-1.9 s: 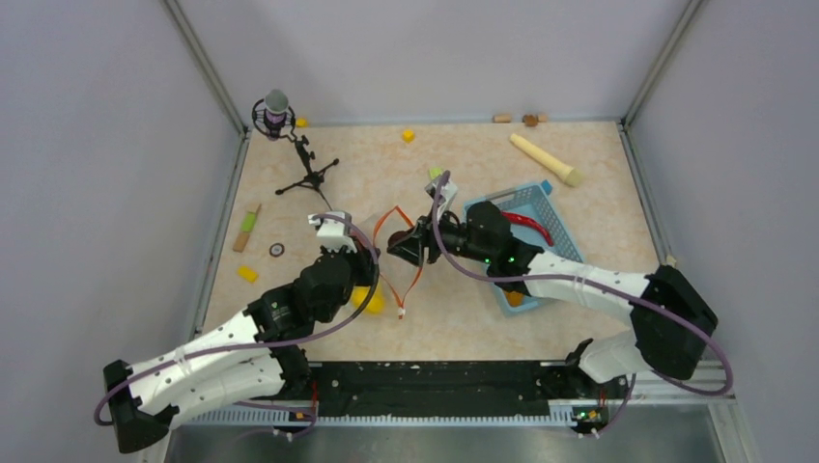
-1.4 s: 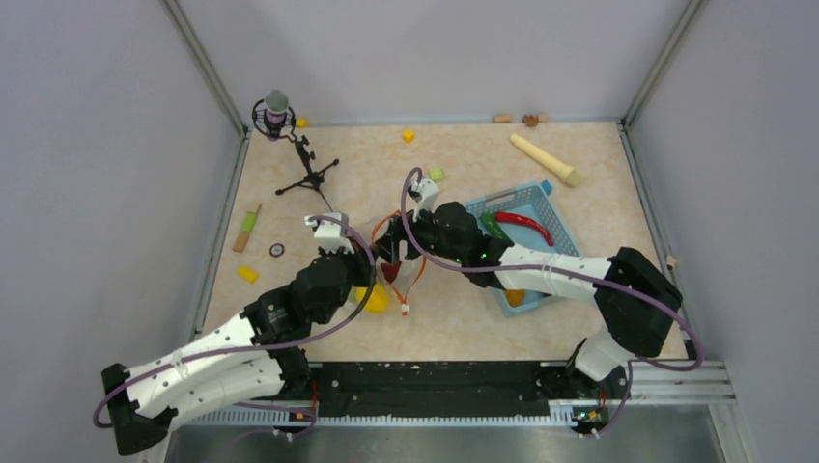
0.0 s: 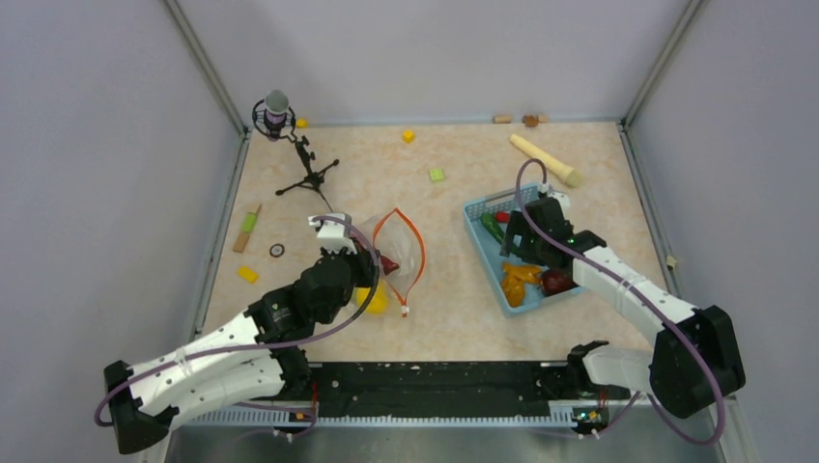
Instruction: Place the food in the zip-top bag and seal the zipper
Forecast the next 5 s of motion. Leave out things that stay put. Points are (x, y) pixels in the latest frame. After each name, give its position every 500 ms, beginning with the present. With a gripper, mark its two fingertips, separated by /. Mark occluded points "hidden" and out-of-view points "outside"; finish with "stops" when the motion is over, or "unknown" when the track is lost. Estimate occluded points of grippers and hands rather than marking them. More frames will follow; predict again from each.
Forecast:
orange ginger-shaped food: (518, 281) (518, 281) (517, 281) (515, 280) (512, 276) (517, 259) (521, 244) (455, 252) (405, 248) (398, 260) (396, 269)
robot's right gripper: (506, 248)/(540, 256) (503, 266)/(536, 278) (498, 267)/(529, 279) (507, 270)/(515, 272) (513, 269)/(513, 269) (523, 253)/(523, 253) (528, 238)/(528, 238) (456, 245)/(456, 245) (407, 241)/(407, 241) (384, 246)/(398, 243) (397, 242)/(432, 231)

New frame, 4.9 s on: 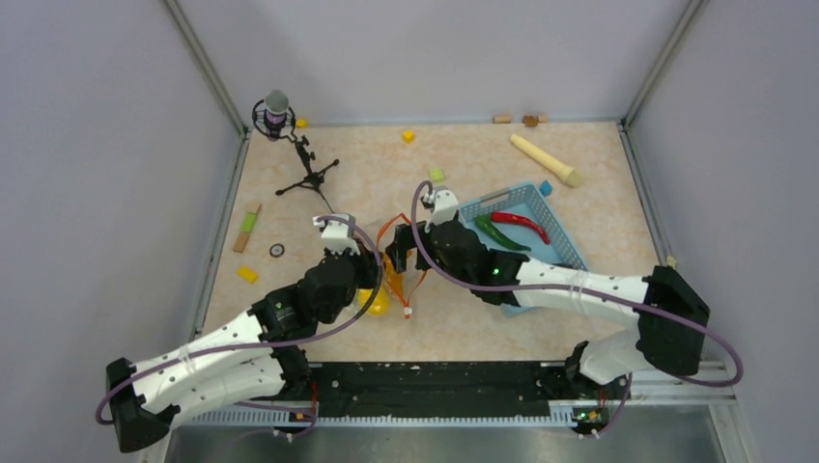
dark red fruit: hidden (554, 279) (558, 278) (553, 277) (548, 276) (542, 265) (516, 253) (465, 250) (417, 248) (394, 259) (384, 262)
robot's right gripper: (388, 247)/(422, 237) (470, 212)/(508, 206) (517, 238)/(555, 228) (536, 258)/(575, 261) (535, 272)/(567, 278) (533, 265)/(562, 272) (509, 241)/(534, 245) (457, 250)/(473, 243) (404, 250)/(420, 241) (376, 244)/(399, 236) (386, 246)/(414, 234)

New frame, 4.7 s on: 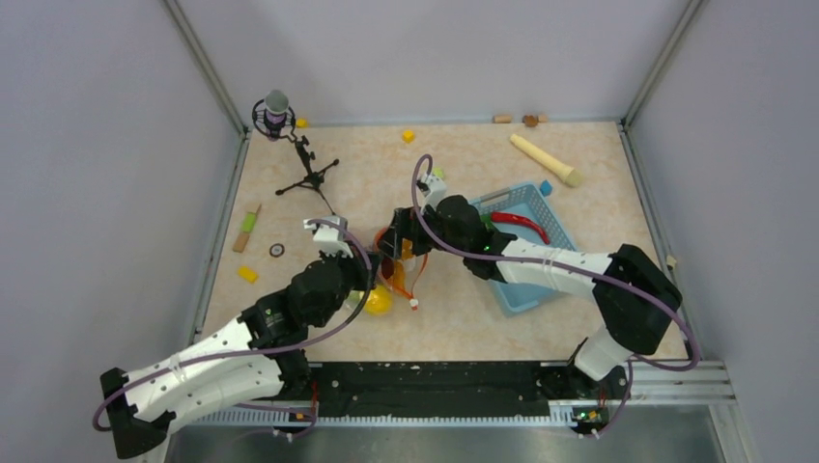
green cucumber: (500, 234) (500, 234) (500, 234) (500, 234) (498, 234) (501, 232) (511, 231) (523, 234) (509, 231) (458, 235) (412, 246)
robot's right gripper: (375, 243)/(401, 235) (410, 228)/(443, 218) (506, 232)/(539, 243) (511, 243)/(535, 253) (513, 242)/(529, 250) (522, 247)/(528, 250) (526, 247)/(528, 249) (539, 254)/(541, 254) (542, 248)/(544, 249) (475, 261)/(476, 260) (439, 251)/(441, 250)

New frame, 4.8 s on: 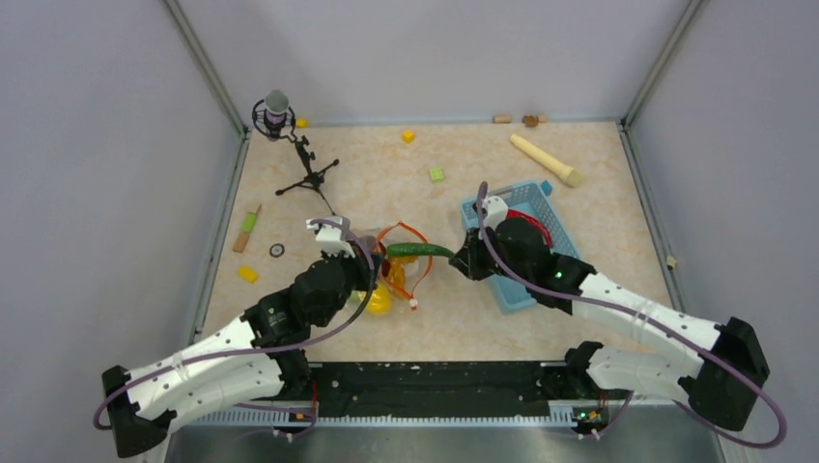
orange ginger-shaped food: (399, 266) (399, 269) (399, 272) (398, 275) (396, 275) (388, 267) (380, 261) (383, 262) stops
dark red fruit: (381, 263) hidden hidden hidden hidden hidden (362, 267) (365, 269) stops
green cucumber: (421, 251) (397, 239) (375, 234) (358, 241) (348, 245) (350, 244) (352, 243) stops
robot's left gripper: (381, 253)/(381, 253) (389, 258)/(389, 258) (395, 260)/(395, 260) (393, 265)/(393, 265) (387, 264)/(387, 264) (362, 250)/(362, 250) stops
robot's right gripper: (452, 259)/(453, 258) (417, 244)/(419, 244) (392, 235)/(394, 235) (378, 237)/(379, 237) (369, 236)/(374, 235) (371, 252)/(398, 242) (446, 206)/(483, 198) (510, 229)/(538, 207) (506, 231)/(526, 207) (502, 231)/(518, 211) (500, 237)/(513, 219)

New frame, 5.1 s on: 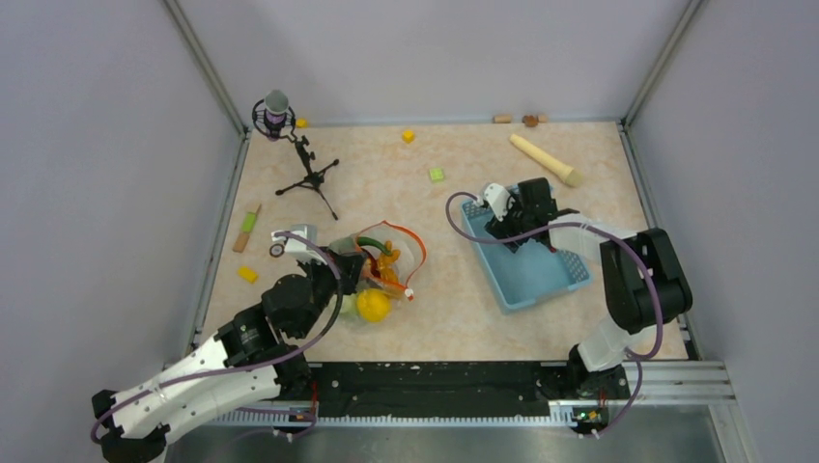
red chili pepper: hidden (529, 244) (524, 228) (466, 216) (407, 235) (395, 243) (391, 253) (387, 261) (383, 269) (383, 274) (384, 279)
robot's right gripper: (502, 240)/(514, 223) (509, 236)/(512, 231) (512, 214)/(516, 209) (454, 198)/(458, 193) (395, 221)/(399, 215) (388, 230)/(392, 224) (385, 250)/(389, 245) (380, 258)/(385, 253) (370, 258)/(375, 254) (370, 263)/(393, 244) (404, 254)/(432, 234)

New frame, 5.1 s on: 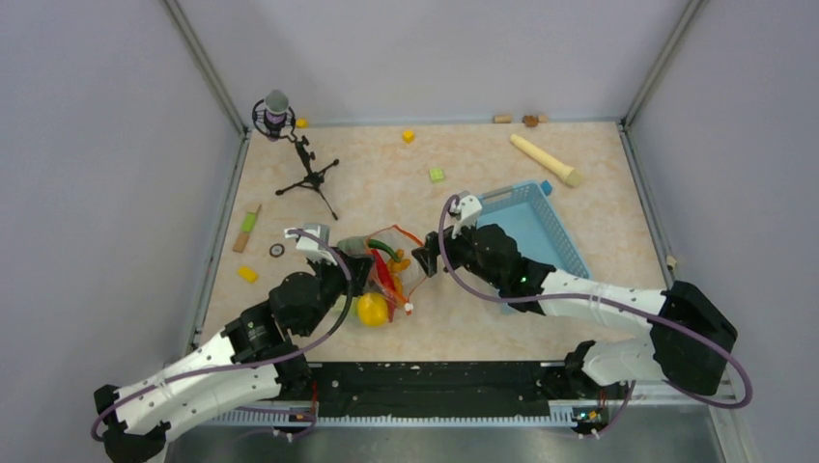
clear zip-top bag with orange zipper: (375, 274) (379, 273) (391, 273) (438, 264) (445, 248) stops
orange ginger-shaped food: (395, 272) (399, 273) (406, 275) (442, 285) (450, 263) stops
dark red fruit: hidden hidden (388, 276) hidden (440, 240) stops
green cucumber: (369, 246) (373, 246) (384, 246) (438, 248) (442, 228) stops
red chili pepper: (384, 280) (387, 281) (396, 285) (429, 277) (432, 251) stops
yellow lemon: (372, 310) (375, 310) (383, 310) (428, 308) (435, 292) stops
pale green vegetable: (348, 303) (351, 302) (359, 299) hidden (448, 293) stops
robot's left gripper: (374, 255)/(374, 255) (375, 256)/(375, 256) (385, 257)/(385, 257) (434, 243)/(435, 243) (418, 231)/(450, 250) (409, 265)/(431, 296) (411, 264)/(434, 293) (416, 256)/(436, 278) (417, 257)/(434, 277) (420, 256)/(433, 271) (429, 268)/(429, 268)
robot's right gripper: (415, 249)/(440, 235) (421, 258)/(422, 257) (422, 257)/(422, 257) (446, 252)/(446, 252) (465, 230)/(465, 230) (465, 225)/(465, 225) (462, 225)/(462, 225) (464, 227)/(464, 227) stops

